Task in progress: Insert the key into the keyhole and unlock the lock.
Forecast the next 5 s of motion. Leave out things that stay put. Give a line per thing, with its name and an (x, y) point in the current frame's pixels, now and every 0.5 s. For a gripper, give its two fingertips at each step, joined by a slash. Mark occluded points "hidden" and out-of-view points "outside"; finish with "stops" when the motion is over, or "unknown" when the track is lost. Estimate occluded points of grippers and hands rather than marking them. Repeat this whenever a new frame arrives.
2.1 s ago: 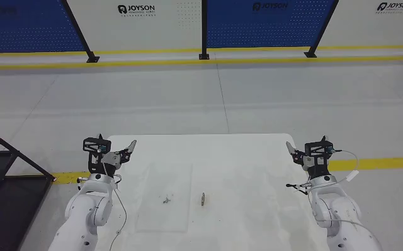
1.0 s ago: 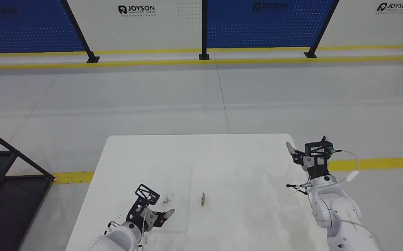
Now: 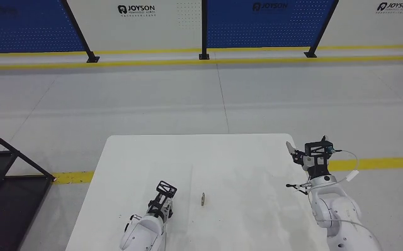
brass padlock: (203, 200) (203, 200) (203, 200) (203, 200) (203, 200) (203, 200) (203, 200) (203, 199) (204, 198) (204, 198) (210, 186)
robot's left gripper: (158, 196)/(173, 204) (163, 195)/(169, 199) (165, 196)/(165, 196) (166, 194)/(166, 194) (164, 185)/(164, 185) stops
robot's right gripper: (283, 144)/(323, 138) (283, 144)/(323, 138) (283, 144)/(323, 138) (283, 144)/(323, 138) (283, 144)/(323, 138) (248, 175)/(281, 158) (200, 226)/(222, 196) (193, 213)/(213, 194) (197, 201)/(209, 192) (200, 196)/(203, 193) (203, 183)/(203, 183)

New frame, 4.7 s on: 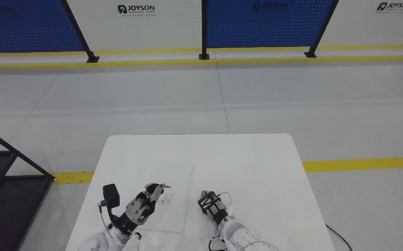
silver key: (166, 186) (167, 185) (175, 190) (177, 186) (181, 184) (188, 182) (193, 180) (196, 180) (197, 179) (199, 179) (201, 179)
brass padlock: (204, 198) (215, 179) (219, 179) (218, 178) (217, 176) (215, 177) (214, 179) (214, 179) (214, 178) (213, 178) (211, 177)
robot's left gripper: (162, 185)/(162, 186) (163, 184)/(163, 185) (170, 188)/(170, 188) (173, 188)/(173, 188) (169, 182)/(169, 182) (182, 181)/(182, 181) (189, 180)/(189, 180) (191, 179)/(191, 180) (193, 179)/(193, 179) (194, 179)/(194, 179) (197, 180)/(197, 180)
robot's right gripper: (201, 194)/(201, 194) (209, 176)/(210, 175) (214, 177)/(215, 176) (214, 177)/(214, 177) (215, 169)/(215, 169) (210, 174)/(210, 174) (210, 174)/(210, 174) (210, 174)/(210, 174) (210, 174)/(210, 174) (210, 173)/(210, 173) (207, 173)/(207, 173)

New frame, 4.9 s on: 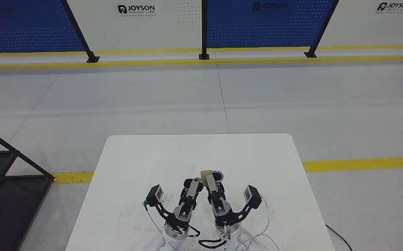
silver key: (201, 179) (201, 179) (203, 182) (207, 186) (203, 189) (201, 190) stops
brass padlock: (211, 178) (211, 177) (213, 179) (215, 182) (211, 184) (209, 185) (207, 186) stops
robot's left gripper: (196, 179)/(196, 180) (195, 174)/(194, 188) (190, 178)/(189, 199) (198, 187)/(197, 197) (199, 191)/(199, 195) (199, 194)/(199, 195) (197, 195)/(197, 195) (198, 191)/(197, 199) (197, 194)/(197, 194) stops
robot's right gripper: (207, 174)/(207, 173) (210, 172)/(210, 172) (212, 175)/(212, 175) (211, 179)/(211, 179) (206, 182)/(206, 181) (204, 183)/(204, 182) (202, 183)/(202, 183) (202, 183)/(202, 183) (201, 184)/(202, 183) stops

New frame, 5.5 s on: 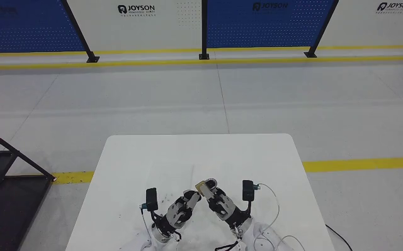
robot's left gripper: (199, 193)/(199, 193) (200, 194)/(200, 195) (199, 195)/(200, 196) (201, 195)/(201, 195) (202, 194)/(202, 194) (202, 196)/(202, 196) (203, 197)/(203, 197) (203, 197)/(203, 197) (193, 186)/(198, 211) (188, 189)/(187, 213) (200, 194)/(193, 201)

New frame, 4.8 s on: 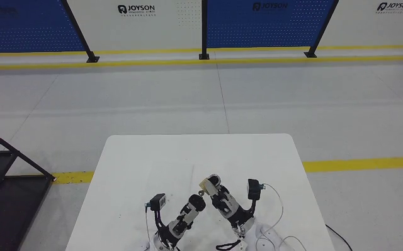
silver key: (203, 190) (201, 191) (201, 191) (199, 192) (199, 193) (199, 193) (198, 193) (199, 193) (200, 193) (186, 193) (171, 206)
brass padlock: (209, 183) (206, 184) (206, 184) (204, 186) (204, 186) (204, 186) (204, 186) (205, 186) (206, 186) (191, 185) (171, 200)
robot's left gripper: (201, 198)/(195, 213) (198, 194)/(197, 196) (199, 195)/(199, 195) (196, 195)/(196, 195) (198, 196)/(198, 196) (197, 194)/(197, 195) (198, 195)/(198, 195) (199, 196)/(199, 196) (193, 194)/(199, 201) (150, 193)/(150, 218) (134, 192)/(135, 212)
robot's right gripper: (204, 181)/(204, 180) (200, 182)/(201, 182) (200, 183)/(200, 183) (199, 184)/(199, 183) (198, 184)/(198, 184) (198, 185)/(198, 184) (198, 185)/(198, 184) (199, 184)/(199, 184) (200, 184)/(200, 184) (184, 184)/(185, 184) (165, 202)/(166, 202)

